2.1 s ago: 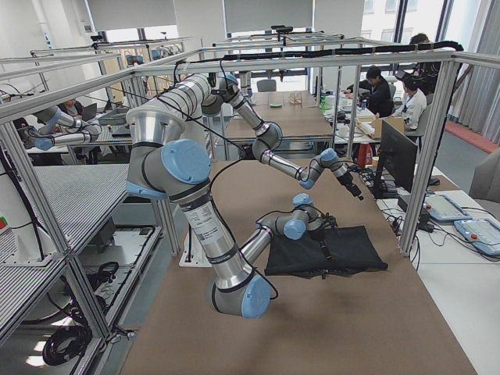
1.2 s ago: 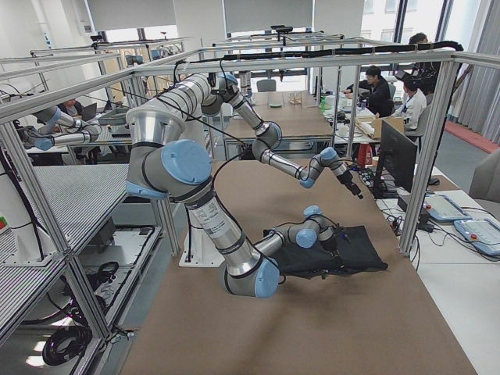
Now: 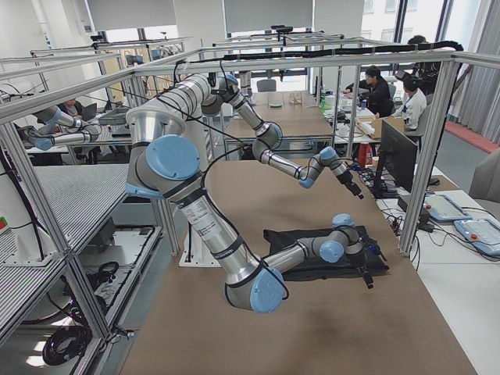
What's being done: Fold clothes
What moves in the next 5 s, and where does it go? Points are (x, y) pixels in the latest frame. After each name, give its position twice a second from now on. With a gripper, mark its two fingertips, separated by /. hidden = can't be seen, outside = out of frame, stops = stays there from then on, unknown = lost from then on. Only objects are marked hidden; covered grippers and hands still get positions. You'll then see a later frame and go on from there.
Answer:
left gripper: (370, 289)/(373, 287) (367, 272)/(370, 269) (364, 262)/(367, 260) (366, 270)/(370, 267) (374, 280)/(378, 278) (370, 282)/(374, 280) (361, 280)/(365, 278) (352, 278)/(355, 275) (351, 278)/(354, 275) (351, 275)/(354, 273) (352, 272)/(355, 270)

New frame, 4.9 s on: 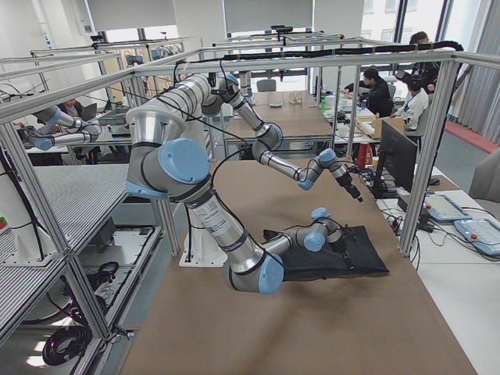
left gripper: (351, 270)/(354, 267) (357, 280)/(361, 278) (359, 285)/(363, 283) (354, 284)/(358, 282) (333, 272)/(336, 271) (320, 265)/(323, 264) (310, 260)/(314, 260) (299, 264)/(304, 263) (289, 268)/(293, 266) (296, 286)/(297, 278) (293, 285)/(294, 280)

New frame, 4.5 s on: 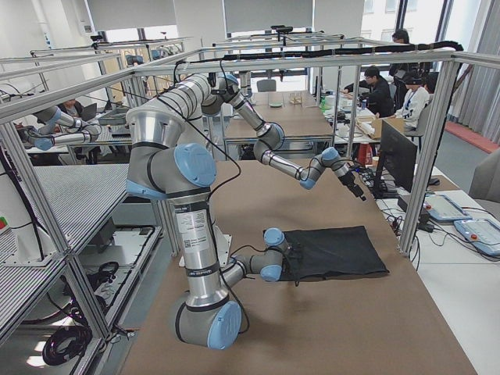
left gripper: (297, 287)/(298, 279) (293, 285)/(294, 280) (289, 284)/(291, 281) (286, 282)/(287, 281) (285, 278)/(287, 277) (284, 273)/(287, 273) stops
right gripper: (363, 201)/(366, 198) (363, 201)/(366, 199) (363, 201)/(366, 199) (362, 202)/(365, 199) (362, 203)/(365, 200) (361, 204)/(364, 202) (321, 208)/(327, 206) (293, 217)/(300, 216) (272, 227)/(279, 225) (265, 229)/(273, 227) (262, 230)/(270, 228)

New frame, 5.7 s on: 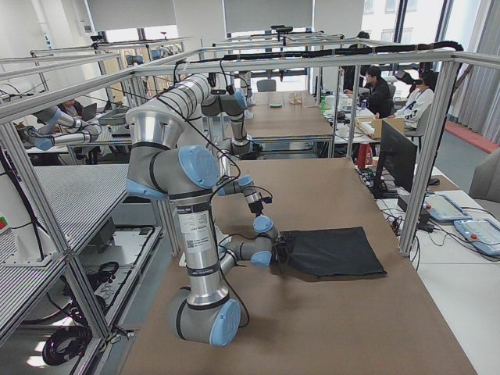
black garment: (325, 253) (325, 253) (325, 253) (324, 254) (321, 255) (319, 256) (309, 260) (300, 264) (308, 265) (313, 266) (314, 267)
left gripper: (280, 275)/(283, 274) (281, 275)/(283, 274) (281, 274)/(283, 274) (280, 275)/(282, 274) (277, 276)/(279, 275) (273, 277)/(276, 277) (263, 276)/(265, 276) (260, 274)/(262, 273) (286, 274)/(289, 273) (305, 276)/(308, 276) (310, 277)/(313, 275)
right gripper: (262, 229)/(270, 227) (263, 230)/(269, 228) (263, 231)/(268, 229) (264, 230)/(267, 229) (264, 227)/(267, 226) (264, 223)/(267, 223) (260, 222)/(263, 221) (265, 221)/(268, 220) (296, 219)/(299, 218) (313, 225)/(316, 224) (315, 228)/(319, 226)

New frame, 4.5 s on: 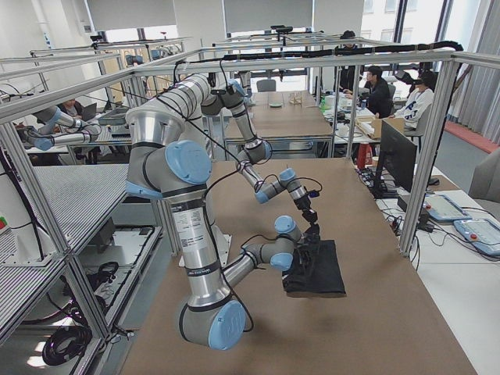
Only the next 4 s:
left gripper: (306, 277)/(309, 276) (310, 277)/(313, 275) (312, 275)/(317, 273) (299, 260)/(307, 258) (311, 266)/(318, 264) (325, 274)/(331, 272) (340, 283)/(344, 280) (361, 308)/(373, 314) (380, 333)/(402, 349)
right gripper: (313, 226)/(316, 224) (315, 228)/(320, 226) (317, 229)/(324, 226) (329, 210)/(338, 209) (330, 206)/(339, 206) (330, 205)/(339, 205) (330, 203)/(338, 203) (332, 189)/(337, 188) (334, 173)/(336, 172)

